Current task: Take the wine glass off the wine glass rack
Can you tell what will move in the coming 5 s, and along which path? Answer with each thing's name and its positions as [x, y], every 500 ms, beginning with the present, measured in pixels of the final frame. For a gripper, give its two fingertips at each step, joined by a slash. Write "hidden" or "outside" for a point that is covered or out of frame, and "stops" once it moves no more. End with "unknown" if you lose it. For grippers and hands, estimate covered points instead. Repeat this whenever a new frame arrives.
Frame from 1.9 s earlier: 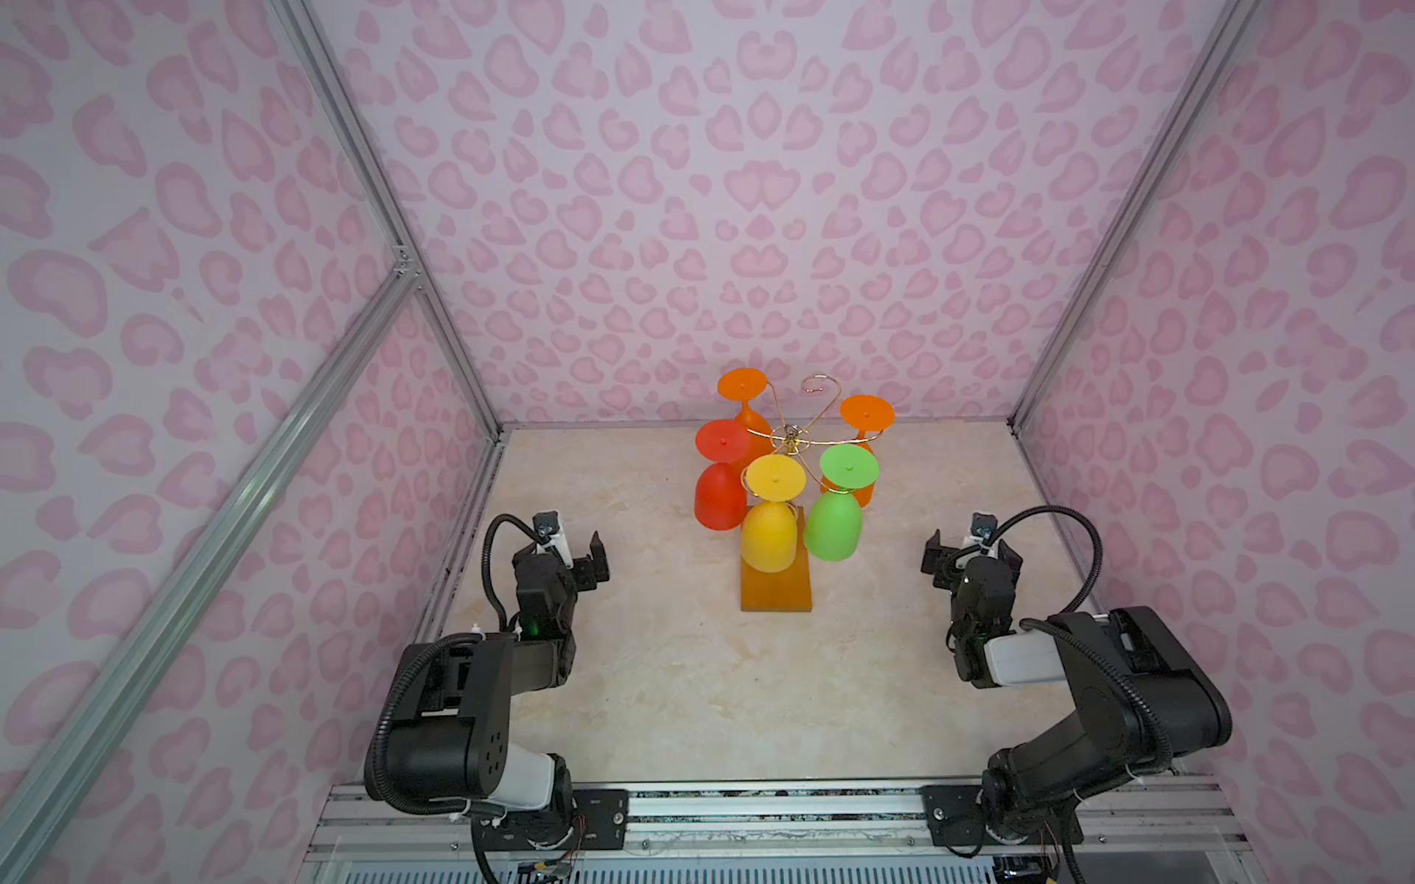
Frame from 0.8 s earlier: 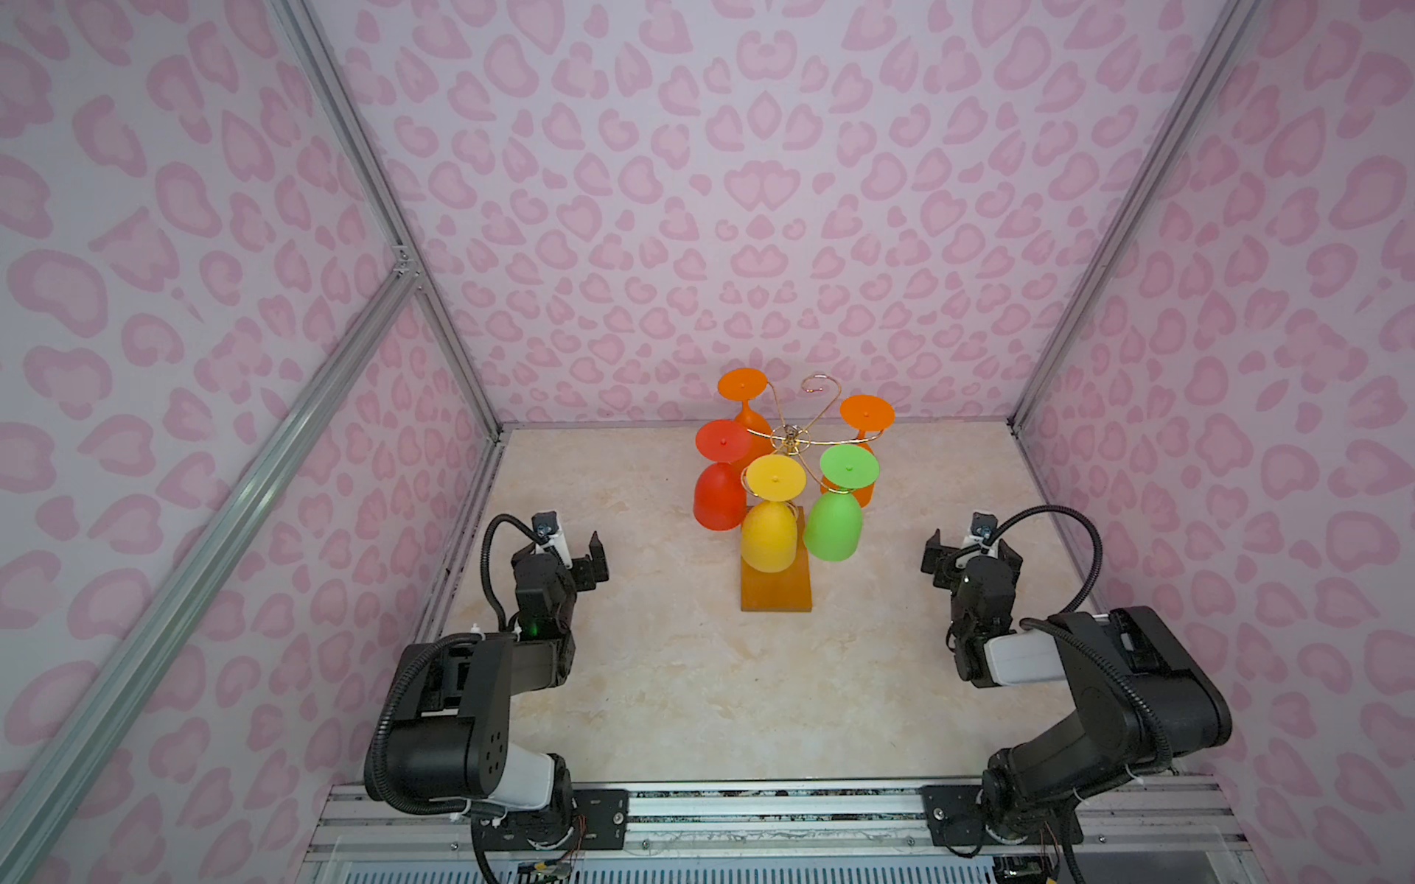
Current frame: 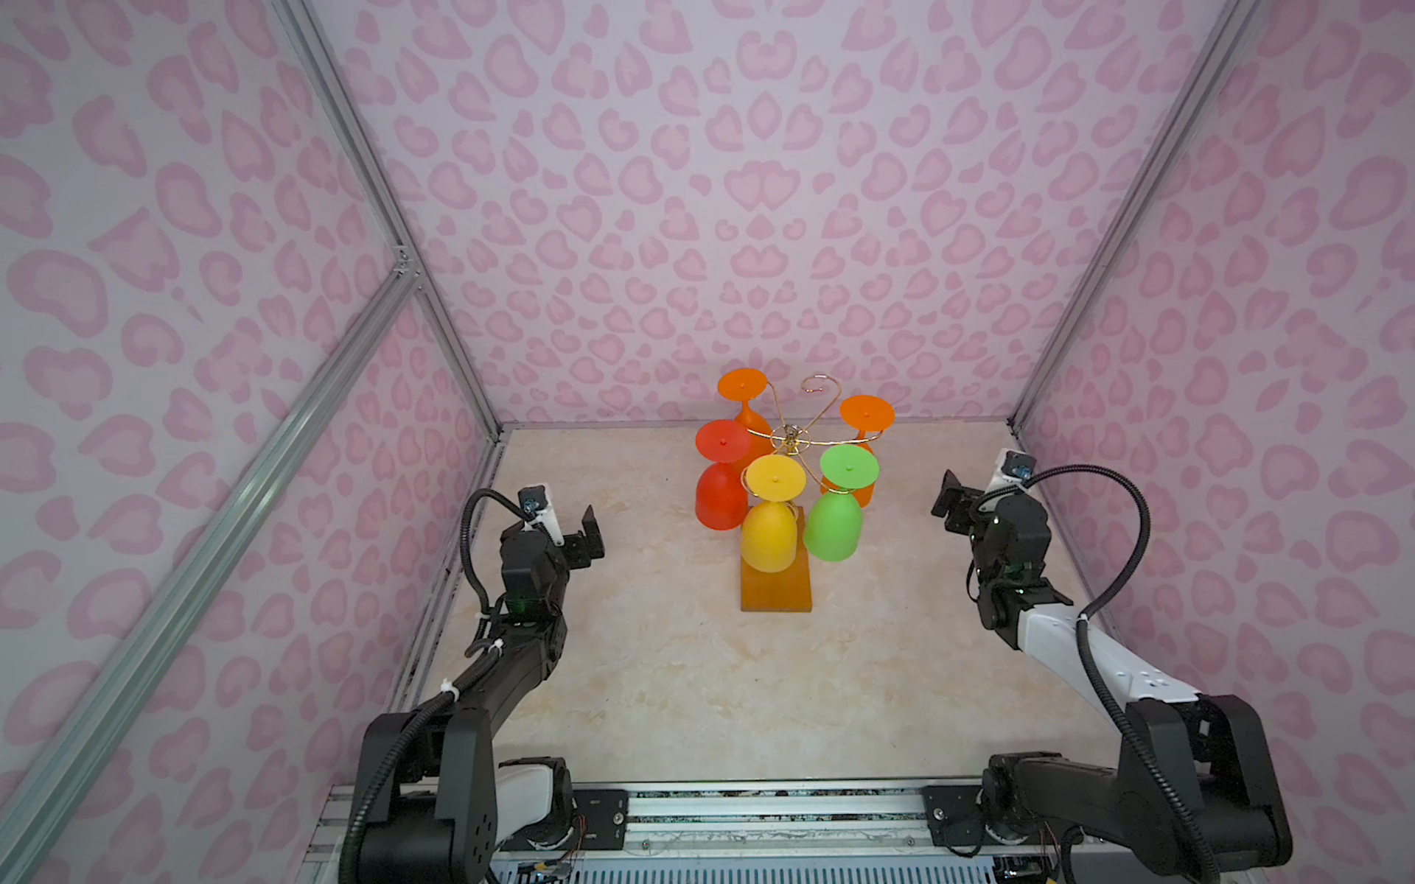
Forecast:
robot's left gripper: [533, 515]/[589, 508] [560, 483]/[615, 481] [573, 490]/[625, 489] stops
robot's right gripper: [949, 471]/[1005, 484] [941, 394]/[964, 418] [904, 381]/[901, 404] [883, 387]/[884, 408] [881, 398]/[883, 411] [881, 403]/[882, 409] [882, 401]/[882, 402] [893, 395]/[893, 396] [894, 406]/[894, 407] [874, 407]/[874, 407] [863, 386]/[863, 386]

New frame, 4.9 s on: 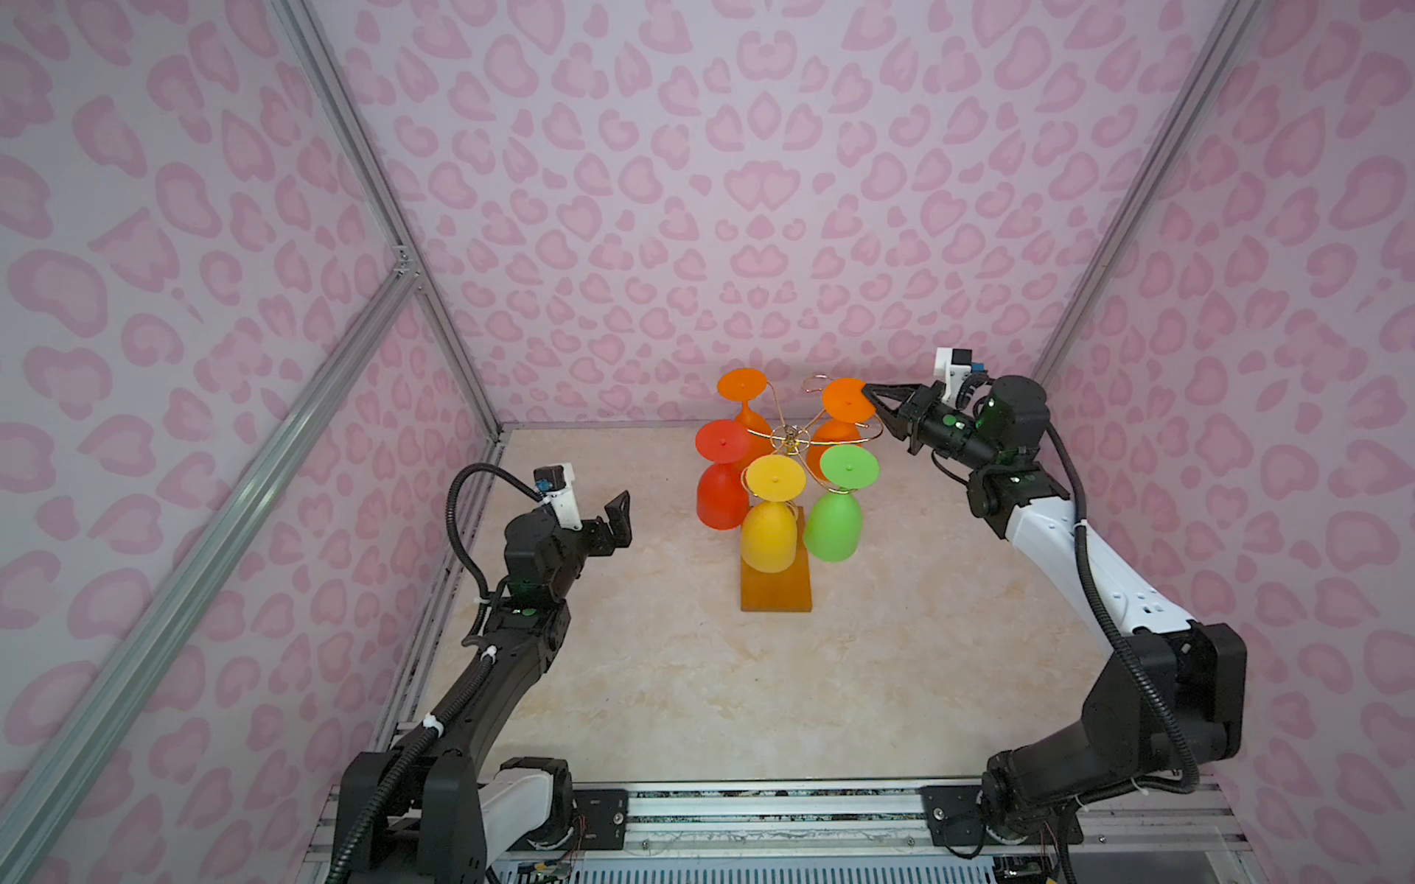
orange wine glass: [840, 431] [880, 421] [931, 408] [908, 357] [868, 333] [803, 367] [790, 372] [783, 375] [779, 381] [774, 388] [764, 387]
robot's left gripper: [574, 497]/[627, 495] [575, 498]/[628, 496] [565, 480]/[620, 479] [574, 430]/[628, 442] [631, 381]/[666, 420] [666, 361]/[687, 400] [703, 372]/[714, 407] [723, 381]/[729, 411] [728, 399]/[729, 410] [728, 415]/[728, 419] [720, 427]/[720, 430]
robot's right gripper: [864, 388]/[864, 389] [890, 377]/[890, 377] [980, 371]/[980, 371] [1050, 317]/[1049, 317] [963, 312]/[962, 312] [887, 343]/[886, 343] [874, 345]/[872, 345] [866, 347]/[865, 347] [871, 345]/[869, 345] [870, 344]/[869, 344] [891, 336]/[871, 340]

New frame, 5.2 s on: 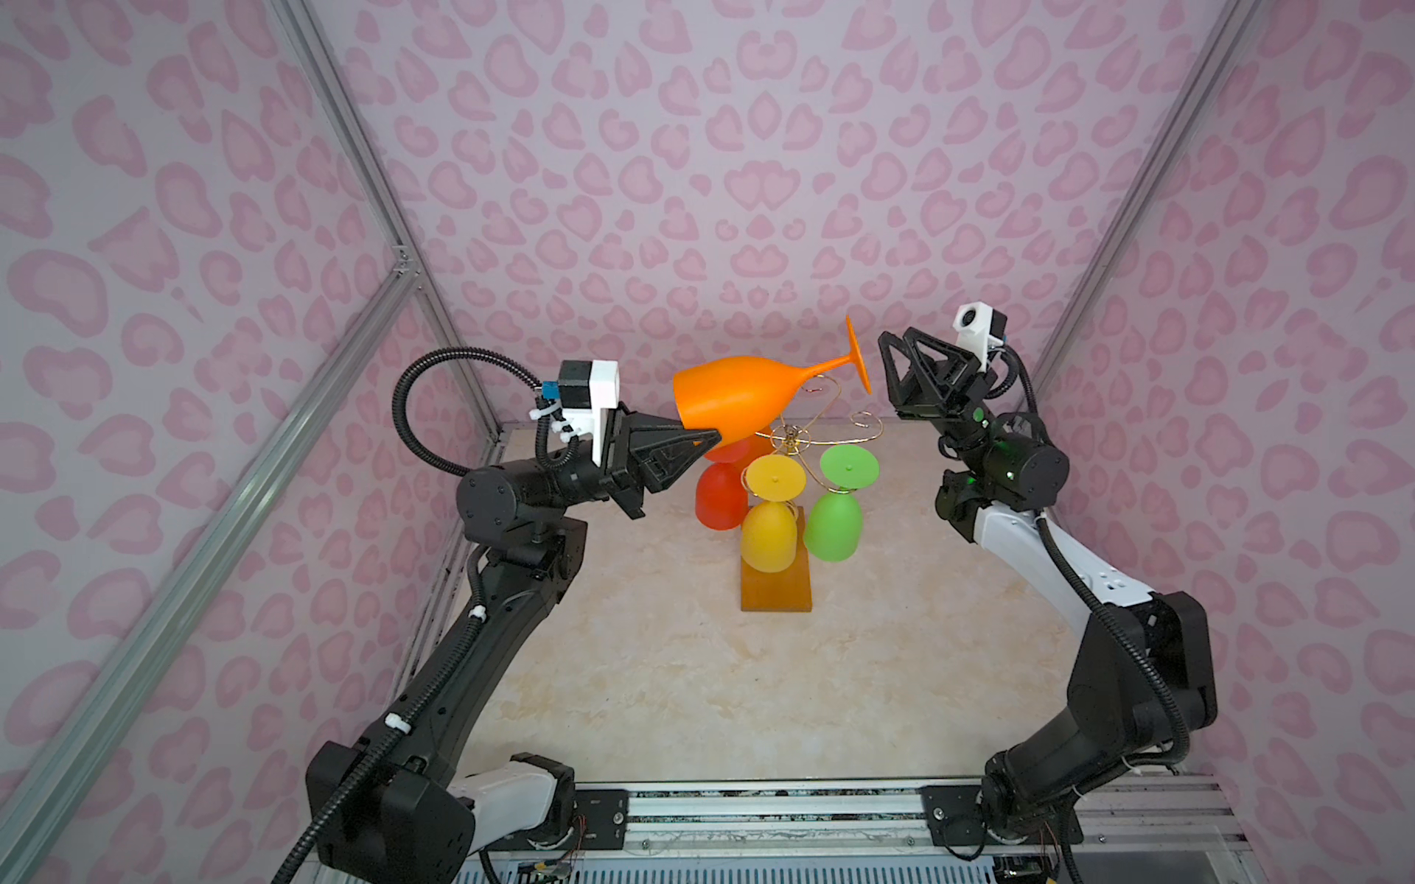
orange wine glass: [761, 387] [772, 454] [784, 521] [795, 589] [793, 622] [775, 637] [767, 643] stops
robot's left gripper: [718, 431]/[718, 434] [735, 461]/[736, 464] [746, 555]/[746, 558] [755, 620]/[755, 623] [767, 637]/[768, 640] [774, 658]/[775, 661] [772, 665]/[773, 668] [772, 646]/[780, 675] [741, 591]/[760, 636] [615, 474]/[677, 505] [563, 462]/[628, 469]
robot's right gripper: [910, 331]/[887, 335] [928, 351]/[931, 355] [953, 456]/[970, 462] [975, 460]/[993, 466] [981, 472]/[999, 479] [975, 480]/[992, 487] [975, 484]/[992, 491] [974, 485]/[990, 493] [969, 481]/[983, 488] [915, 453]/[920, 459] [872, 461]/[879, 468]

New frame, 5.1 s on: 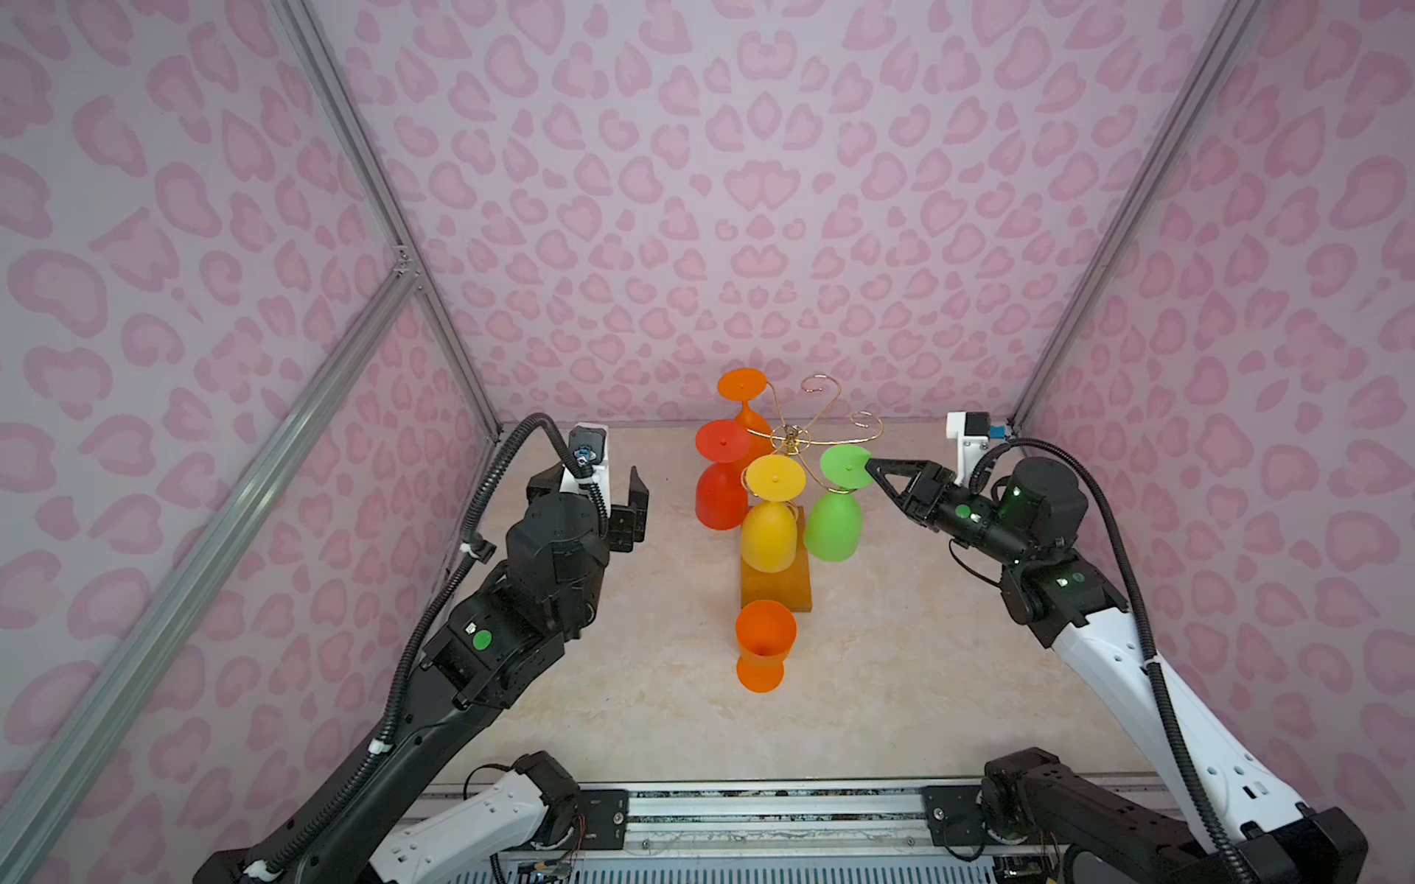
green wine glass: [838, 504] [842, 503] [845, 502] [845, 490] [846, 481] [848, 483] [840, 491] [835, 489] [831, 484] [834, 479] [874, 473]
robot's right gripper: [869, 463]/[875, 469] [864, 460]/[871, 466] [865, 459]/[868, 464] [864, 455]/[865, 456] [873, 452]/[873, 453] [882, 456]/[882, 456] [871, 467]/[871, 467] [867, 463]/[867, 463] [856, 453]/[856, 454] [852, 446]/[852, 447] [882, 438]/[882, 438]

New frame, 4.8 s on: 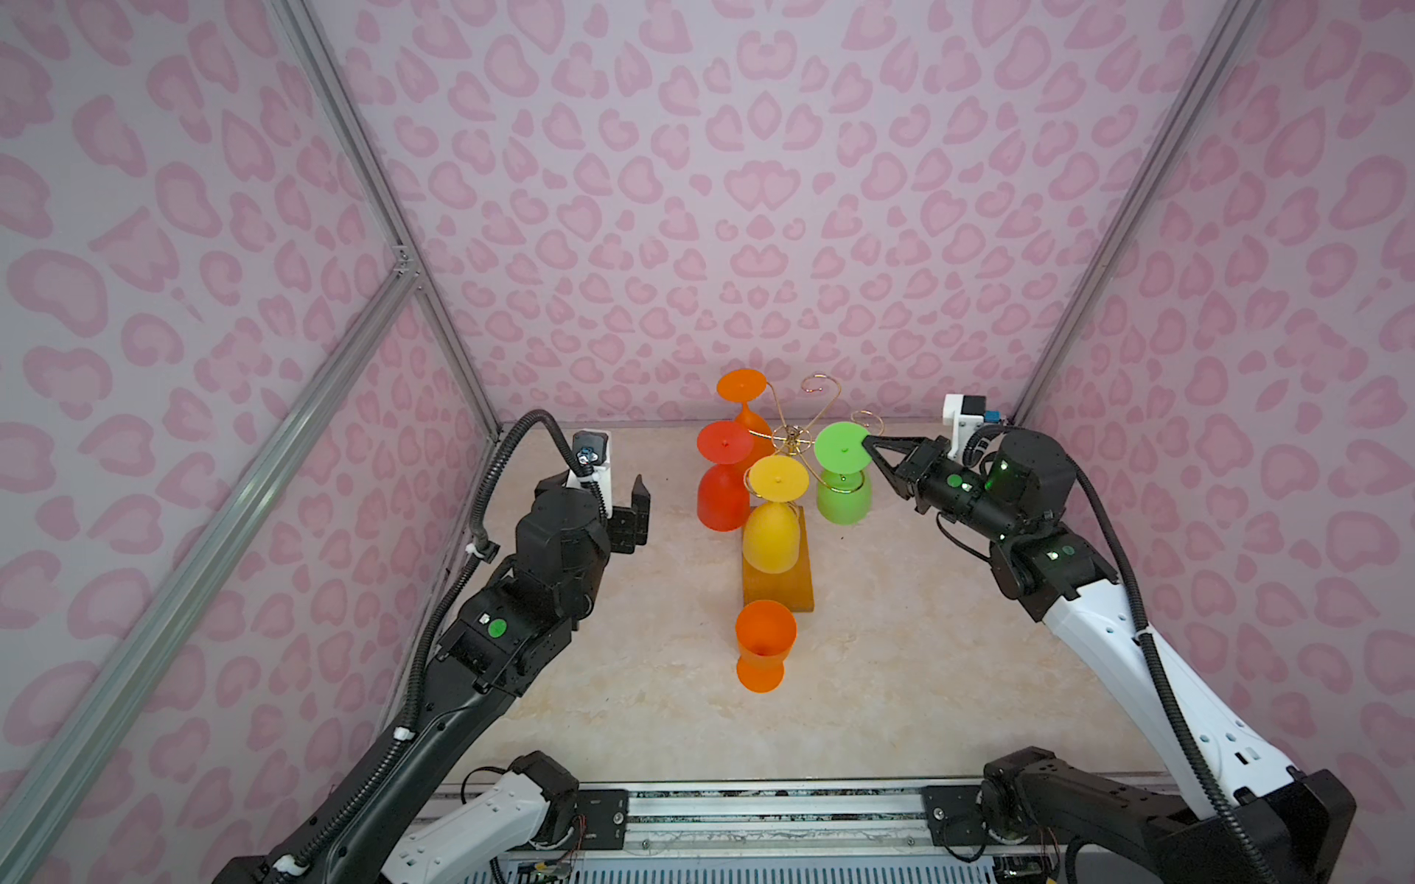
green wine glass: [842, 473] [938, 475] [1003, 413] [969, 375] [863, 391] [813, 406] [801, 411] [791, 419] [815, 465] [839, 512] [851, 590]
robot's left gripper: [575, 470]/[637, 478] [579, 470]/[640, 478] [615, 446]/[674, 468] [691, 405]/[725, 446] [739, 395]/[744, 436] [750, 400]/[750, 431] [747, 415]/[745, 426] [742, 436]/[742, 438] [755, 458]/[754, 461] [799, 489]/[800, 492] [831, 603]/[832, 607]
robot's right gripper: [865, 440]/[866, 441] [947, 450]/[947, 451] [1054, 407]/[1054, 407] [1045, 383]/[1043, 383] [948, 398]/[947, 398] [897, 406]/[896, 406] [888, 406]/[887, 405] [882, 400]/[881, 401] [929, 396]/[910, 397] [1013, 425]/[1026, 434] [1043, 495]/[1057, 511]

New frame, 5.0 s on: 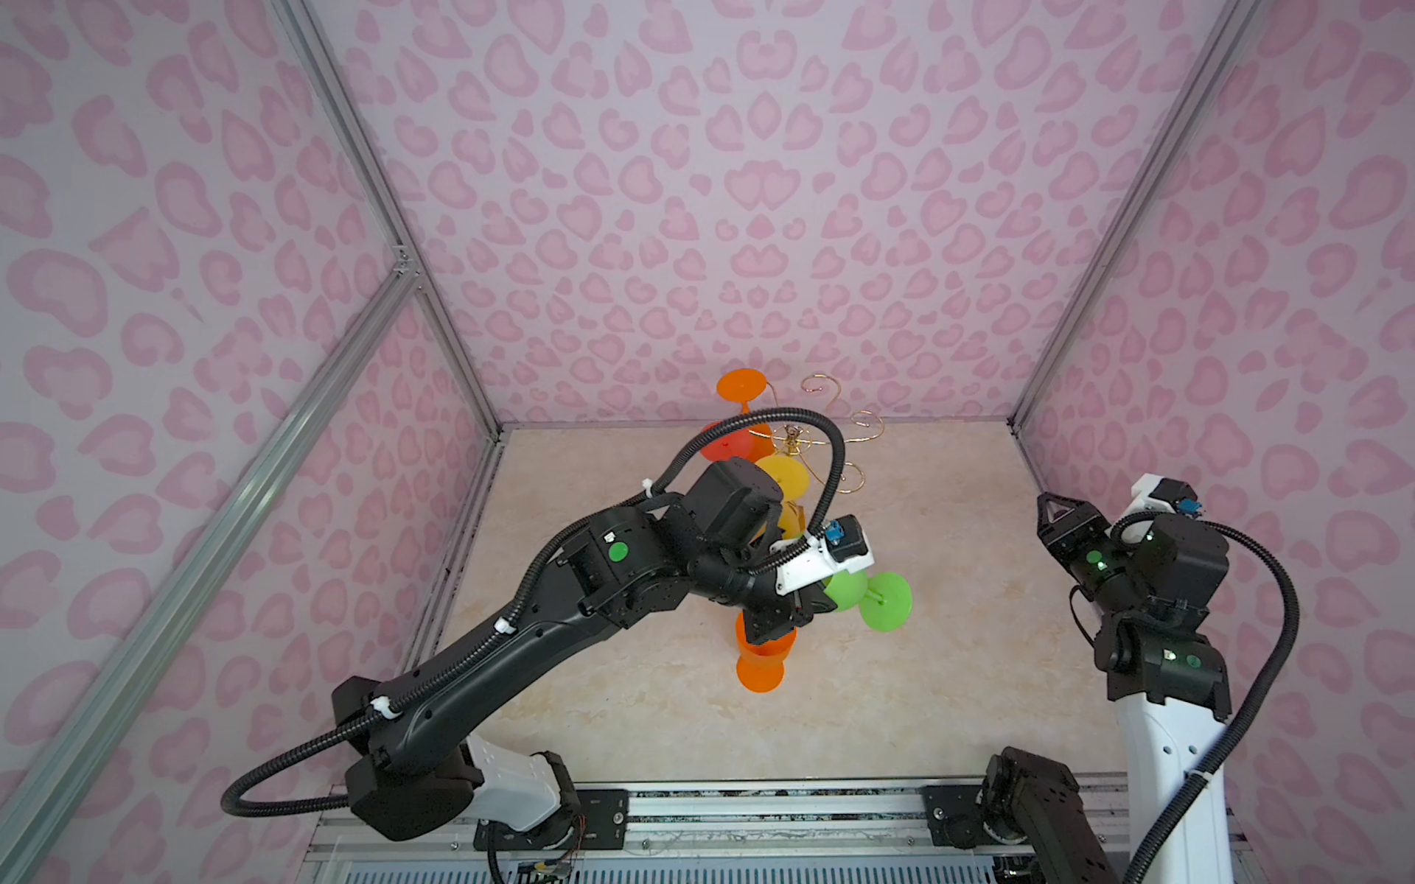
green wine glass: [851, 590] [844, 621] [841, 635] stops
robot's left gripper: [831, 603]/[832, 607] [851, 642]/[851, 646] [848, 651]/[848, 654] [848, 663]/[848, 666] [845, 665]/[846, 668] [848, 637]/[854, 671] [801, 535]/[827, 593] [664, 461]/[708, 468] [652, 458]/[682, 446] [639, 456]/[673, 446] [639, 458]/[674, 449]
robot's right gripper: [1043, 495]/[1057, 511] [1037, 503]/[1049, 519] [1031, 506]/[1043, 521] [1030, 506]/[1041, 521] [1029, 508]/[1041, 524] [1027, 508]/[1039, 524] [1024, 501]/[1035, 515] [972, 472]/[982, 477] [841, 509]/[852, 510] [814, 499]/[829, 503] [807, 491]/[817, 499]

